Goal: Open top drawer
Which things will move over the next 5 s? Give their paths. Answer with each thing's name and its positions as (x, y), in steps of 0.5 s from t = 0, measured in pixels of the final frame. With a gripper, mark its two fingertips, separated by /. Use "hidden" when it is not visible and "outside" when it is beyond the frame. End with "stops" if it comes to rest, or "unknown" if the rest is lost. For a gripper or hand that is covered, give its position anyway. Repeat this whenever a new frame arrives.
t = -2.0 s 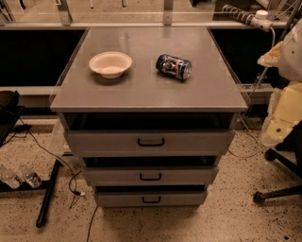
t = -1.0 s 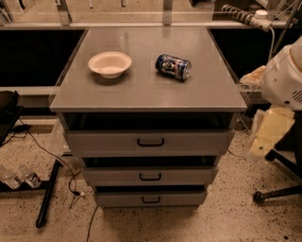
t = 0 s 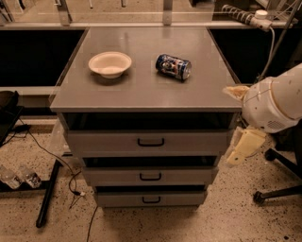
gray top drawer with black handle: (150, 137) (150, 137) (150, 137) (150, 137) (150, 137) (150, 137) (150, 137) (150, 137) (150, 137) (150, 139) (150, 145)
white robot gripper with yellow fingers: (223, 90)/(229, 165) (216, 96)/(220, 168) (209, 102)/(210, 172) (204, 109)/(204, 173) (200, 116)/(198, 175) (196, 116)/(194, 171) (191, 117)/(188, 170) (187, 118)/(185, 169) (185, 121)/(182, 162) (182, 128)/(180, 154) (179, 142)/(179, 153)

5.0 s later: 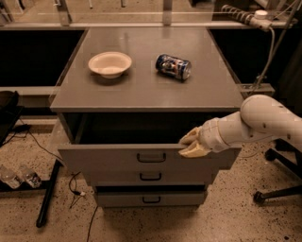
white robot gripper with yellow fingers: (179, 142)/(179, 153) (179, 141)/(178, 151) (180, 139)/(179, 156) (181, 138)/(180, 164) (187, 139)/(185, 169) (194, 141)/(191, 172) (196, 145)/(195, 164) (194, 147)/(195, 165) (193, 148)/(194, 173) (192, 149)/(193, 180) (199, 138)/(202, 197)

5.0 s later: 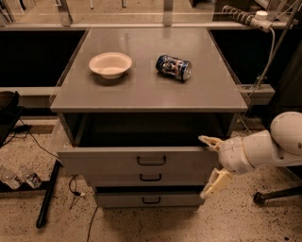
gray top drawer with black handle: (151, 147) (151, 146) (151, 145) (151, 147) (151, 151) (151, 154) (151, 155) (151, 155) (151, 158) (151, 166) (151, 169)
white robot gripper with yellow fingers: (199, 138)/(202, 197) (197, 134)/(199, 192) (196, 133)/(198, 191) (195, 139)/(194, 180) (192, 151)/(193, 165) (193, 159)/(194, 172) (196, 163)/(196, 173) (196, 160)/(198, 190) (204, 166)/(205, 204) (207, 177)/(212, 205) (212, 161)/(224, 235)

